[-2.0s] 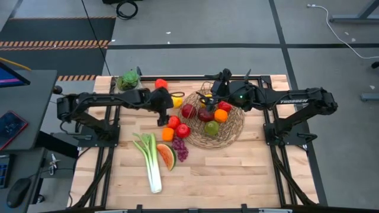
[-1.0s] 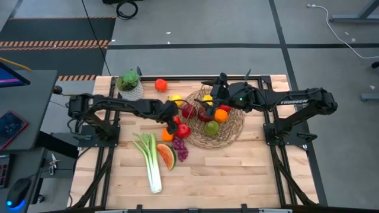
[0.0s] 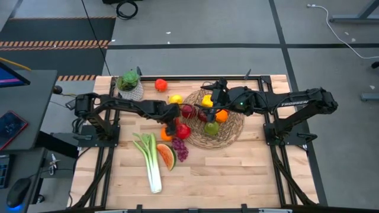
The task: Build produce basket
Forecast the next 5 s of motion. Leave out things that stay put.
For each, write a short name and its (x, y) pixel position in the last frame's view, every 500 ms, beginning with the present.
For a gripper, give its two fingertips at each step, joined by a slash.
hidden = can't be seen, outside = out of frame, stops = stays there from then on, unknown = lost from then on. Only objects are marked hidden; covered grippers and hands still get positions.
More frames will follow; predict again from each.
red tomato: (174, 122) (174, 119) (175, 116) (177, 113) (181, 113) (186, 112) (188, 108) (189, 108) (182, 112) (182, 109) (184, 111)
robot's left gripper: (170, 115)/(174, 125) (171, 100)/(175, 112) (176, 101)/(173, 115) (181, 110)/(172, 113) (186, 116)/(178, 110) (189, 117)/(183, 109) (190, 115)/(184, 109) (190, 102)/(189, 116) (182, 104)/(179, 120) (182, 102)/(180, 112) (181, 105)/(181, 109)
robot's right gripper: (195, 104)/(201, 88) (196, 102)/(203, 86) (201, 97)/(210, 82) (201, 98)/(209, 83) (204, 94)/(213, 80) (204, 94)/(214, 79) (204, 94)/(214, 79) (205, 91)/(215, 77) (207, 95)/(217, 80) (207, 104)/(215, 88) (209, 108)/(216, 93)

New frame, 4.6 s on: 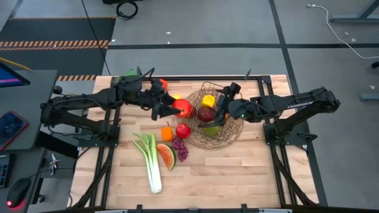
red tomato: (182, 108) (185, 112) (188, 116) (196, 120) (200, 120) (202, 124) stops
robot's left gripper: (182, 103)/(181, 111) (181, 105)/(182, 109) (187, 112)/(189, 119) (197, 113)/(198, 123) (200, 111)/(200, 123) (199, 110)/(198, 125) (186, 97)/(187, 112) (177, 91)/(179, 104) (172, 88)/(174, 101) (176, 95)/(176, 107) (175, 96)/(176, 109)
robot's right gripper: (208, 106)/(215, 90) (209, 109)/(216, 94) (209, 112)/(216, 97) (211, 117)/(218, 103) (211, 121)/(218, 106) (211, 121)/(218, 106) (211, 118)/(219, 103) (211, 116)/(218, 101) stops

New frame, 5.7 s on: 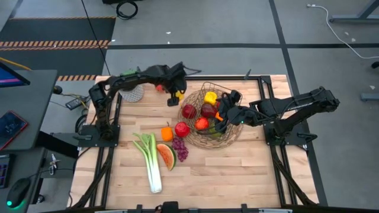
yellow pear: (177, 93) (187, 96) (183, 116) (176, 132) (178, 139) (187, 132) (191, 122) (198, 111) (200, 108) (202, 106) (202, 105)
robot's left gripper: (177, 89)/(178, 101) (189, 92)/(187, 102) (188, 113)/(175, 119) (185, 131)/(166, 136) (185, 139)/(166, 144) (196, 127)/(183, 138) (195, 119)/(184, 130) (203, 114)/(190, 114) (206, 113)/(194, 109) (205, 97)/(199, 110) (198, 93)/(199, 108)
robot's right gripper: (209, 115)/(216, 100) (212, 117)/(220, 102) (212, 116)/(220, 102) (212, 115)/(219, 101) (211, 115)/(219, 100) (211, 115)/(219, 100) (211, 115)/(219, 100) (211, 115)/(219, 100) (211, 115)/(219, 100) (212, 115)/(220, 101) (220, 116)/(228, 102)

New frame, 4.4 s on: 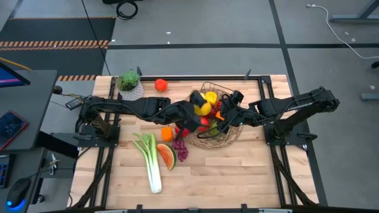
yellow pear: (202, 106) (202, 105) (203, 107) (206, 114) (206, 121) (205, 125) stops
robot's left gripper: (206, 101)/(198, 112) (197, 91)/(198, 106) (205, 103)/(205, 116) (208, 108)/(207, 122) (210, 113)/(207, 127) (209, 111)/(206, 126) (189, 103)/(186, 117) (169, 124)/(166, 135) (165, 132)/(162, 146) (166, 128)/(164, 143) (169, 128)/(166, 143)
robot's right gripper: (212, 115)/(220, 101) (219, 116)/(227, 102) (220, 116)/(228, 103) (220, 116)/(228, 103) (222, 117)/(230, 103) (222, 117)/(230, 103) (221, 116)/(229, 102) (220, 116)/(229, 102) (220, 116)/(229, 103) stops

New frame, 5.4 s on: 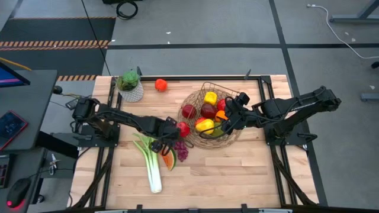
orange bell pepper: hidden hidden hidden hidden (166, 133) hidden hidden hidden hidden (179, 101) (190, 100)
robot's left gripper: (172, 130)/(164, 143) (172, 126)/(162, 136) (161, 120)/(160, 135) (160, 125)/(168, 138) (160, 125)/(172, 133) (162, 128)/(174, 135) (162, 129)/(172, 137) (162, 125)/(168, 132) (167, 112)/(169, 122) (177, 97)/(174, 106) (193, 93)/(188, 100)
robot's right gripper: (217, 117)/(225, 103) (217, 117)/(225, 103) (215, 114)/(223, 100) (210, 110)/(217, 95) (206, 117)/(208, 99) (210, 119)/(211, 102) (210, 121)/(211, 104) (211, 122)/(213, 105) (213, 113)/(219, 97) (216, 108)/(225, 94) (224, 100)/(235, 88)

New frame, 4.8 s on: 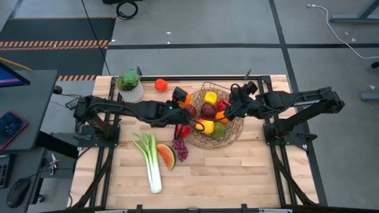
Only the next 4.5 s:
orange bell pepper: (184, 99) (198, 101) (195, 102) (191, 106) (185, 117) (176, 129) (172, 131) (181, 122) (185, 119) (181, 127)
robot's left gripper: (184, 93)/(179, 101) (199, 97)/(193, 102) (204, 106)/(201, 116) (189, 97)/(186, 111) (188, 112)/(183, 122) (173, 132)/(160, 137) (171, 133)/(158, 138) (184, 116)/(178, 126) (187, 109)/(183, 120) (186, 124)/(177, 125)

